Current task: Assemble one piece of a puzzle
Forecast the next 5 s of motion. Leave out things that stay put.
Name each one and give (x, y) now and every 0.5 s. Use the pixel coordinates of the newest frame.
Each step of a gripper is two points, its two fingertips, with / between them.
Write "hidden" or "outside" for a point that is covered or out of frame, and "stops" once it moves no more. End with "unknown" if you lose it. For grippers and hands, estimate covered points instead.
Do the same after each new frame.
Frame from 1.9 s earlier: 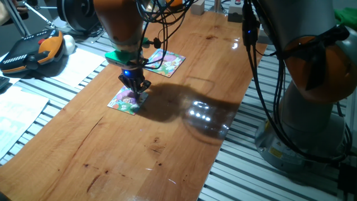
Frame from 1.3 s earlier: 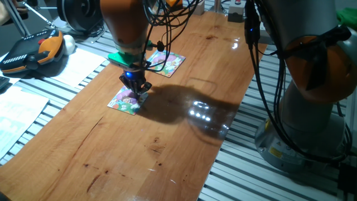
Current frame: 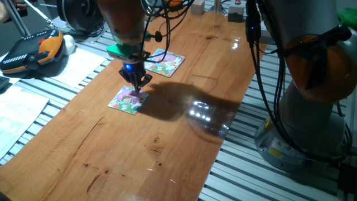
gripper: (137, 89)/(137, 89) (140, 83)/(140, 83) (143, 78)/(143, 78) (146, 71)/(146, 71) (149, 68)/(149, 68) (151, 67)/(151, 67) (152, 66)/(152, 66) (152, 65)/(152, 65) (152, 66)/(152, 66) (153, 65)/(153, 65) (154, 64)/(154, 64)

